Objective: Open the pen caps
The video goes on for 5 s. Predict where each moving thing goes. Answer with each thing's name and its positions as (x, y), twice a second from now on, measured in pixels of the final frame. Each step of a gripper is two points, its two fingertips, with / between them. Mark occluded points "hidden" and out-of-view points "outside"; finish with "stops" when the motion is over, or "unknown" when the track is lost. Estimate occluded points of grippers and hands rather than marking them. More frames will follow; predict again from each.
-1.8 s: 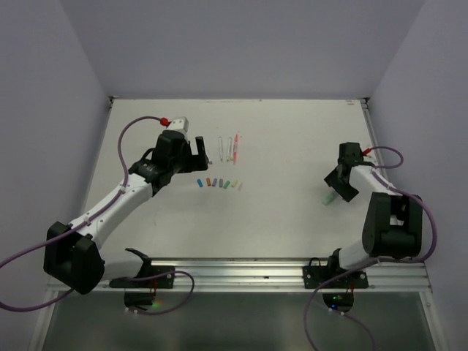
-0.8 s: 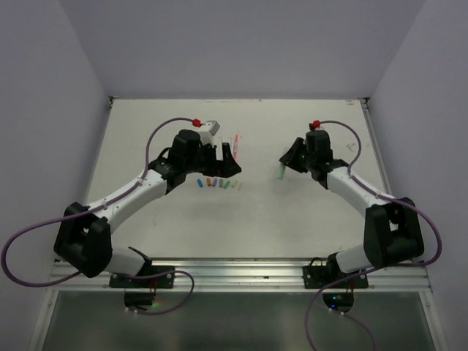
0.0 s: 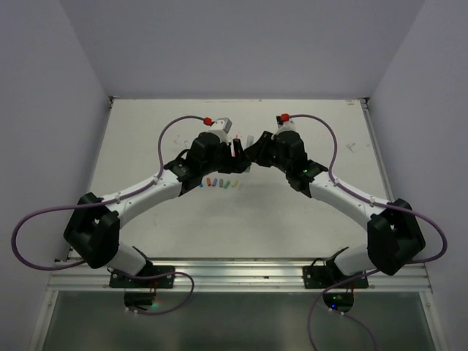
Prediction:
pale green highlighter body: (249, 149) (248, 148) (248, 148) (239, 143) (241, 145) (244, 144) (242, 140) (241, 133) (250, 119) (258, 104) (267, 106)
robot's left gripper: (235, 161)/(251, 162) (241, 165)/(252, 166) (247, 166)/(250, 166) (239, 162)/(243, 163) (241, 164)/(243, 166) (245, 160)/(247, 162) (246, 156)/(248, 158) (244, 152)/(246, 154) (239, 134)/(241, 136) (247, 177)/(249, 179) (252, 175)/(255, 176)
robot's right gripper: (246, 151)/(250, 151) (245, 151)/(249, 151) (244, 149)/(248, 150) (238, 143)/(248, 145) (236, 132)/(242, 129) (233, 134)/(236, 131) (233, 134)/(234, 132) (229, 129)/(229, 128) (222, 109)/(221, 107) (252, 51)/(252, 49) (258, 98)/(260, 98)

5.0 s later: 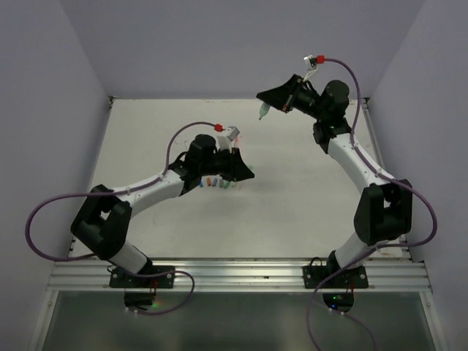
pale green highlighter body: (267, 105) (275, 126) (283, 146) (283, 149) (280, 151) (265, 151) (248, 150) (240, 146) stops
pale green highlighter cap: (249, 170) hidden hidden hidden (249, 190) stops
robot's left gripper: (251, 175)/(254, 176) (250, 185)/(254, 186) (246, 189)/(250, 190) (244, 187)/(251, 188) (241, 174)/(255, 176) (208, 148)/(232, 148) (174, 160)/(198, 156) (172, 160)/(196, 156) (165, 156)/(190, 151) (112, 114)/(145, 104) (24, 115)/(64, 93)
robot's right gripper: (258, 95)/(259, 95) (274, 128)/(277, 129) (276, 137)/(279, 138) (276, 141)/(279, 142) (274, 143)/(276, 143) (259, 139)/(262, 140) (242, 145)/(244, 146) (237, 141)/(243, 144) (254, 135)/(268, 138) (329, 92)/(361, 100) (395, 95)/(438, 108)

